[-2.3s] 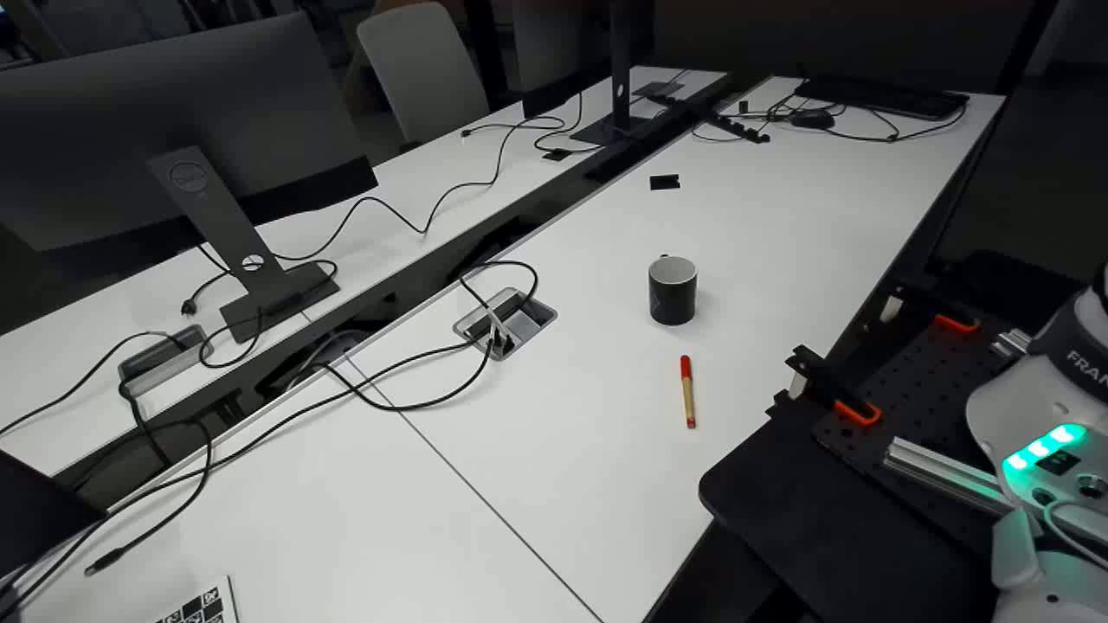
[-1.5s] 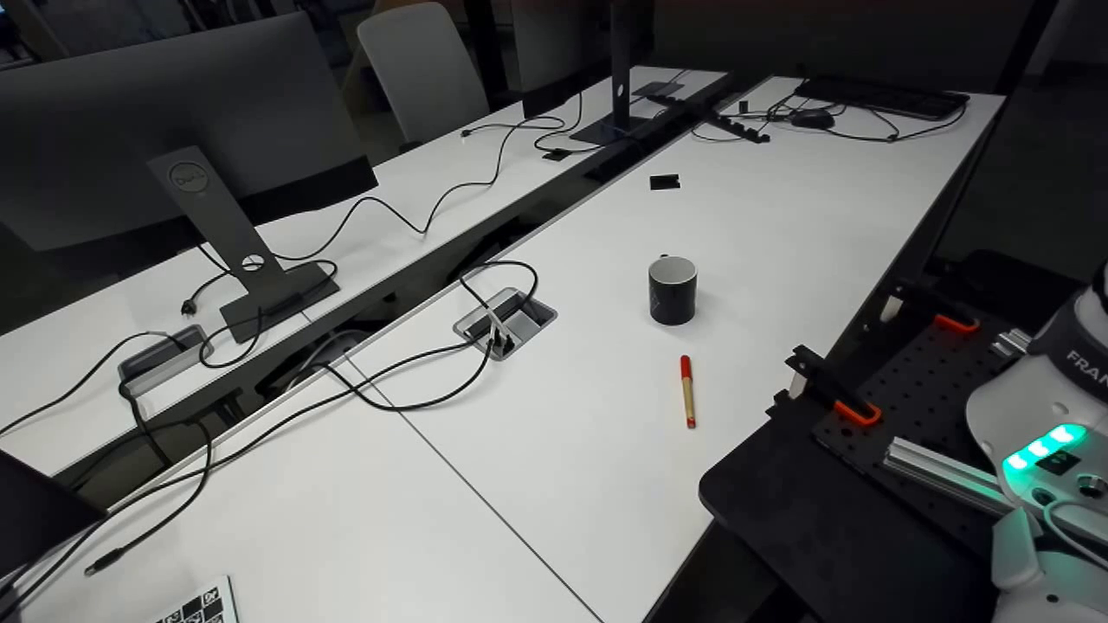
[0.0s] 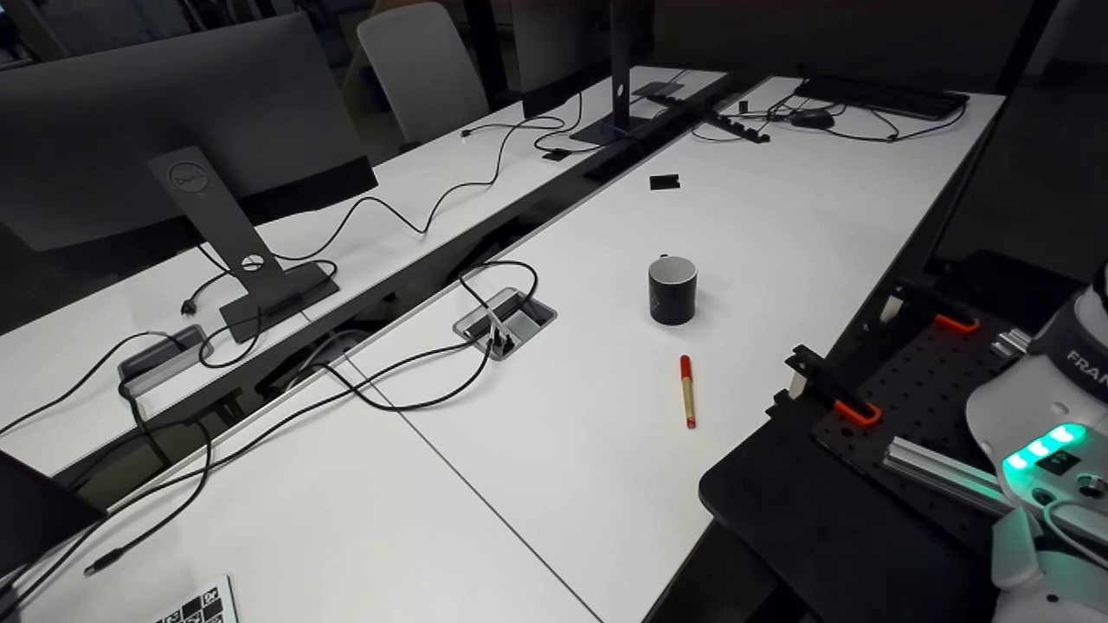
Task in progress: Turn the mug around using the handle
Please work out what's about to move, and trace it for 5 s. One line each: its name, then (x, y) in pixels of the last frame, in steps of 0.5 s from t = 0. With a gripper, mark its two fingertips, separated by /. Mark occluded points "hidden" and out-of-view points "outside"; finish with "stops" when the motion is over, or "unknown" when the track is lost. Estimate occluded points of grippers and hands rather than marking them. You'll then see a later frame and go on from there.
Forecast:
gripper: outside outside (736, 63)/(666, 95) (735, 60)/(664, 91) (699, 119)/(629, 142) (654, 179)/(589, 190) (641, 197)/(581, 206) (655, 195)/(596, 205) (666, 213)/(613, 225) (650, 234)/(603, 244) (631, 241)/(612, 244)

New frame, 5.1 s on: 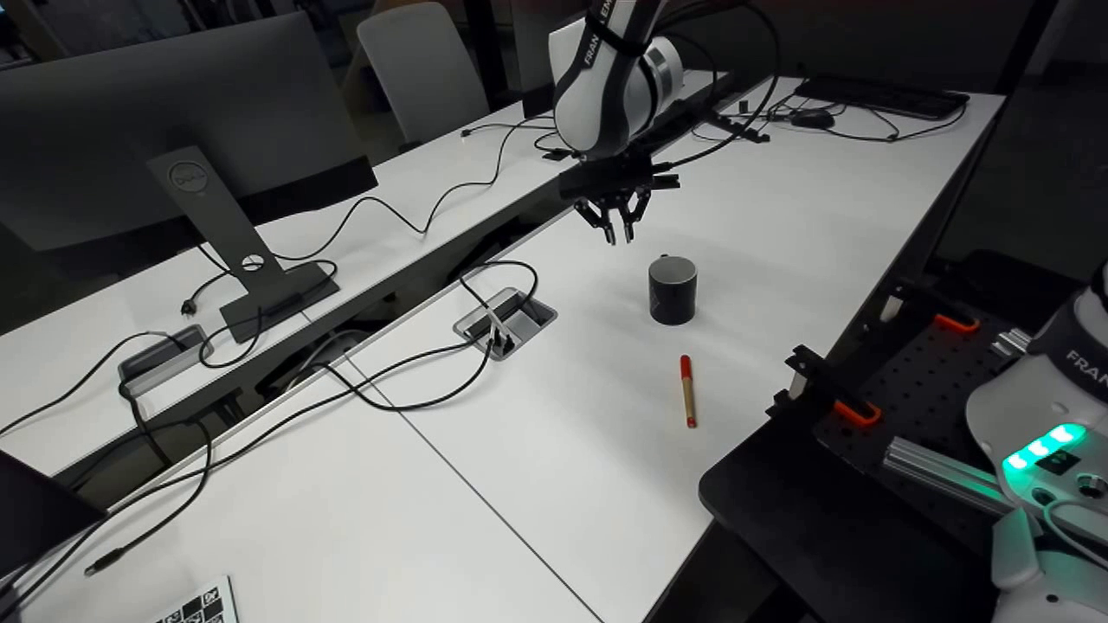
gripper: (629, 240)/(614, 243) (624, 239)/(624, 239) (626, 239)/(625, 239) (628, 245)/(628, 245) (634, 254)/(634, 254) (643, 255)/(643, 255) (651, 256)/(651, 256) (653, 255)/(653, 255) (653, 258)/(653, 258) (653, 260)/(653, 260) (663, 266)/(662, 266)

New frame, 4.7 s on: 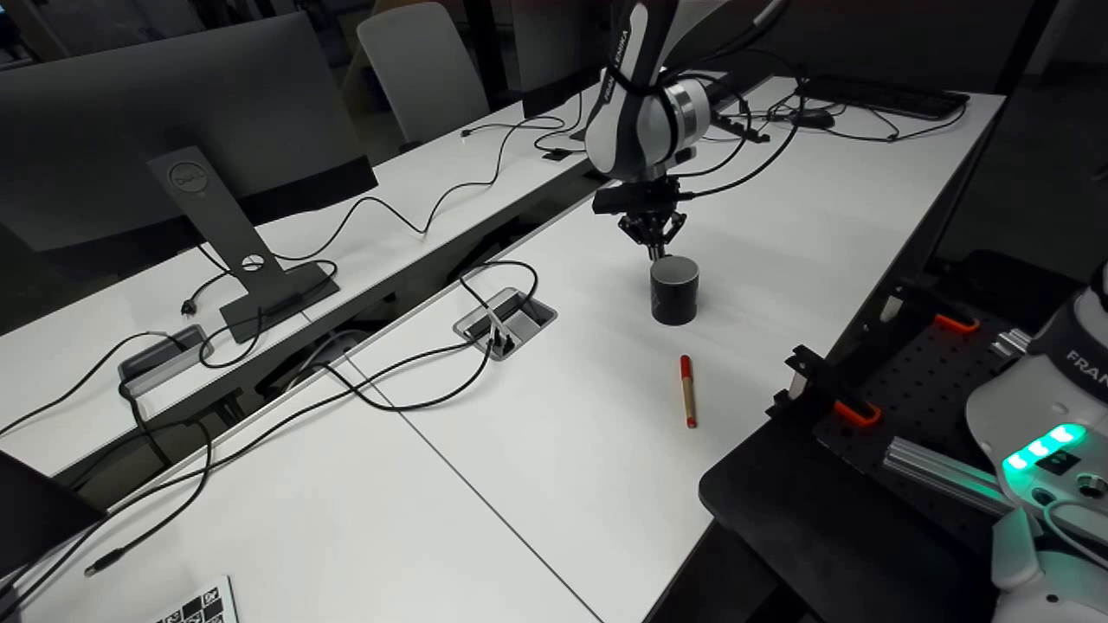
gripper: (658, 262)/(658, 262) (667, 270)/(666, 270) (676, 271)/(675, 271) (676, 263)/(675, 263) (678, 261)/(678, 261) (681, 262)/(680, 262) (685, 262)/(685, 261) (690, 264)/(689, 264) (695, 266)/(694, 266) (698, 266)/(697, 266) (703, 271)/(703, 271)

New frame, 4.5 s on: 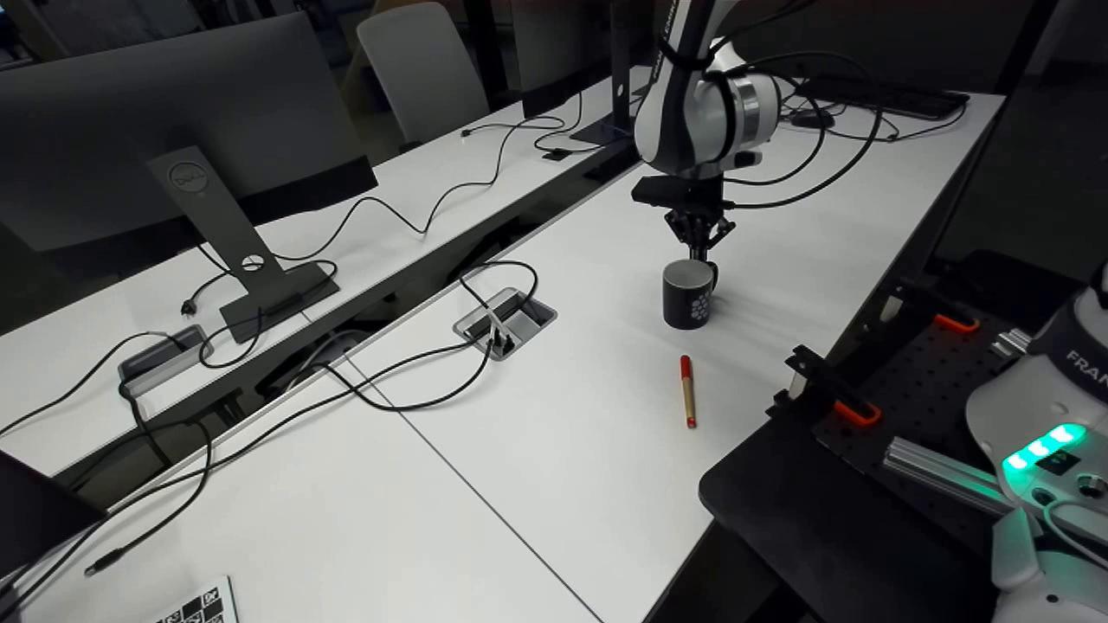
gripper: (698, 266)/(697, 266) (704, 271)/(703, 271) (712, 273)/(711, 272) (721, 276)/(721, 276) (728, 279)/(727, 279) (732, 282)/(732, 281) (729, 280)/(728, 280) (730, 284)/(729, 283) (722, 293)/(721, 293) stops

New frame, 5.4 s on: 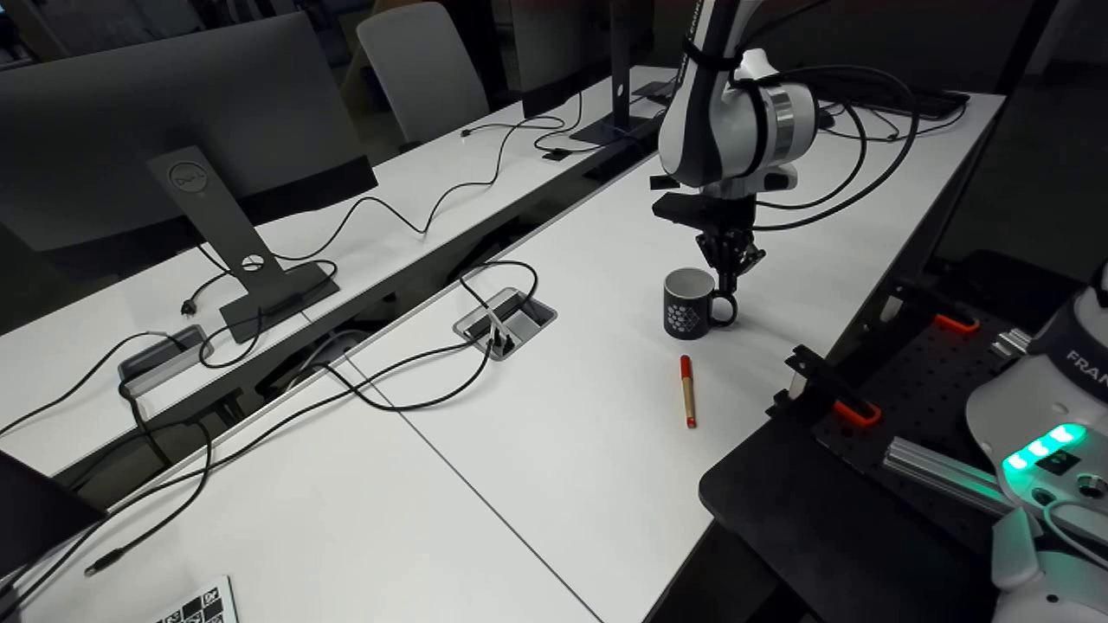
black mug: (692, 303) (692, 303) (692, 303) (692, 305) (691, 306) (689, 308) (687, 309) (681, 311) (675, 312) stops
gripper: (727, 295)/(726, 294) (726, 295)/(725, 295) (731, 299)/(730, 299) (730, 307)/(730, 307) (728, 311)/(727, 311) (721, 310)/(720, 310) (716, 312)/(716, 312) (709, 317)/(709, 316) (699, 324)/(699, 323) (696, 326)/(696, 326) (692, 328)/(691, 328)

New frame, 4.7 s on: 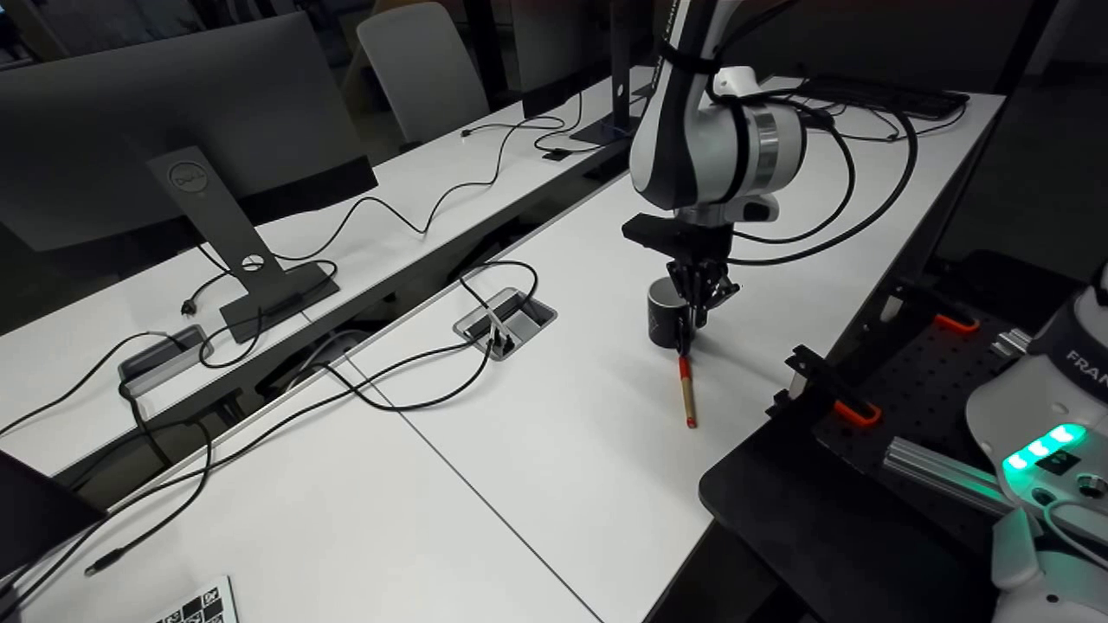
gripper: (694, 327)/(694, 327) (689, 328)/(688, 327) (684, 328)/(684, 328) (679, 330)/(679, 329) (673, 327)/(673, 327) (667, 322)/(666, 322) (658, 303)/(658, 302) (648, 248)/(647, 247) (650, 211)/(649, 211) stops

